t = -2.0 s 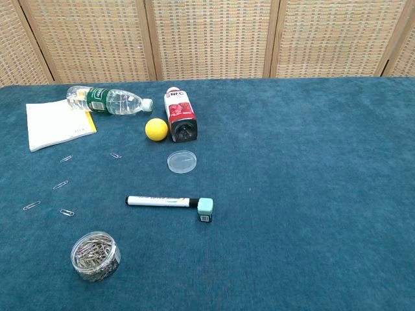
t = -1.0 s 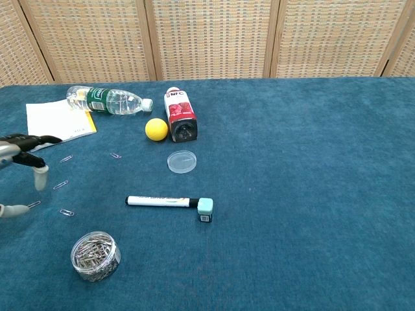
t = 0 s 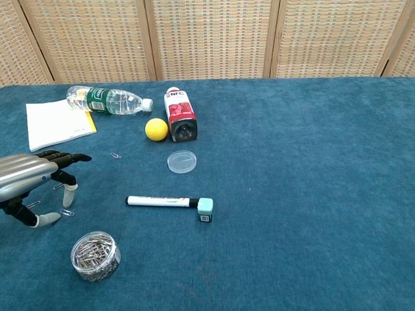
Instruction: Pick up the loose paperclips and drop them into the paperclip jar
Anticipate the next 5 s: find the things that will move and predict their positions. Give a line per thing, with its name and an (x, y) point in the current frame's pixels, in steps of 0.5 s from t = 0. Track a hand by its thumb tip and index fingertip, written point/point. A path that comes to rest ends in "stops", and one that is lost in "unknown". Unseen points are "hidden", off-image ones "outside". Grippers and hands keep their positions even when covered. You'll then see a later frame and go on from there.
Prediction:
metal paperclip: (67, 213) (68, 213) (64, 216) (65, 213) (61, 199) (73, 247) (93, 249) stops
five-fingered robot hand: (60, 215)/(66, 206) (64, 216)/(70, 209) (64, 216)/(64, 213) (65, 214)/(65, 211) (61, 200)/(61, 197) (71, 247)/(79, 237) (81, 242)/(114, 207) (49, 202)/(81, 175) (0, 185)/(20, 170) (2, 182)/(17, 187) (7, 183)/(29, 197)

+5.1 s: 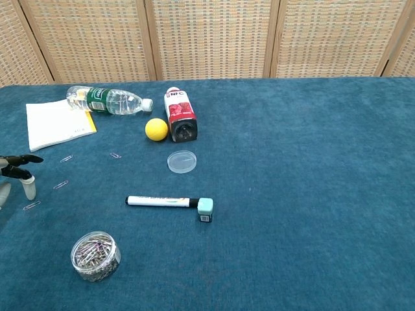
metal paperclip: (32, 205) (33, 208) (32, 210) (32, 210) (32, 210) (32, 210) (33, 210) (34, 209) (34, 208) (40, 199) (63, 217)
five-fingered robot hand: (8, 183)/(31, 199) (15, 189)/(38, 204) (17, 194)/(38, 206) (16, 200)/(27, 189) (20, 208)/(26, 197) (25, 209)/(28, 201) (30, 211)/(33, 205) (35, 211)/(38, 206) (35, 209)/(36, 207) (41, 200)/(41, 197) (64, 217)/(64, 214)

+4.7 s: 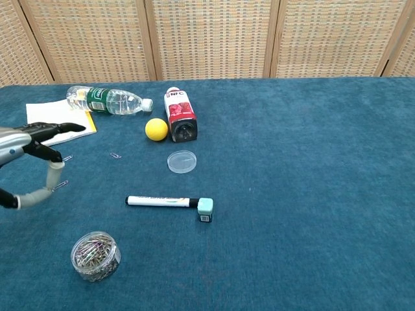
metal paperclip: (50, 190) (72, 235) (86, 247) (93, 253) stops
five-fingered robot hand: (51, 190)/(50, 187) (73, 235)/(74, 232) (86, 247)/(87, 244) (78, 224)/(113, 192) (55, 188)/(79, 181) (38, 160)/(53, 173) (46, 163)/(60, 176) (54, 167)/(67, 180) (54, 172)/(68, 187) (47, 167)/(61, 181) (48, 172)/(62, 186)

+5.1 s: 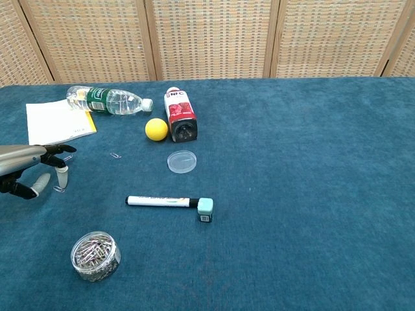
metal paperclip: (59, 189) (58, 190) (58, 190) (58, 190) (58, 190) (58, 190) (56, 191) (54, 192) (64, 183) (67, 244) (86, 253)
five-fingered robot hand: (49, 174)/(63, 188) (47, 173)/(58, 171) (52, 184)/(63, 175) (52, 188)/(61, 179) (52, 189)/(61, 180) (53, 191)/(61, 183) (54, 193)/(57, 188) (54, 194)/(53, 190) (65, 185)/(64, 182) (67, 244)/(68, 241) (74, 247)/(117, 216)

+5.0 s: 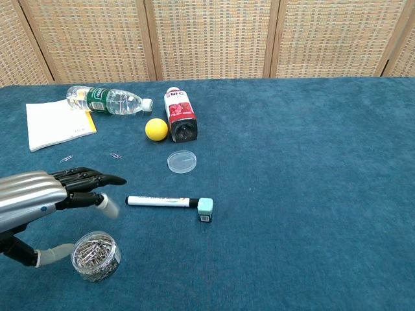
five-fingered robot hand: (74, 247)/(117, 216) (71, 209)/(112, 180) (26, 137)/(61, 141) (27, 133)/(55, 141) (45, 142)/(71, 151) (47, 149)/(73, 156) (41, 156)/(68, 159) (43, 153)/(62, 146) (46, 159)/(54, 153) (55, 162)/(64, 154) (62, 164)/(71, 156)

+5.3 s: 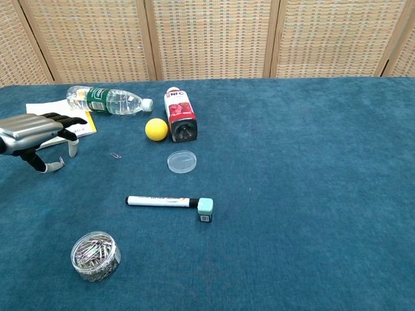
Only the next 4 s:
metal paperclip: (62, 161) (62, 162) (61, 153) (65, 173) (67, 213) (72, 246) (86, 253) (91, 255) (91, 255)
five-fingered robot hand: (63, 164)/(72, 157) (62, 165)/(65, 161) (62, 155)/(62, 152) (65, 175)/(66, 172) (67, 215)/(69, 212) (73, 249)/(76, 246) (84, 248)/(94, 242) (68, 226)/(102, 185) (41, 202)/(95, 112)

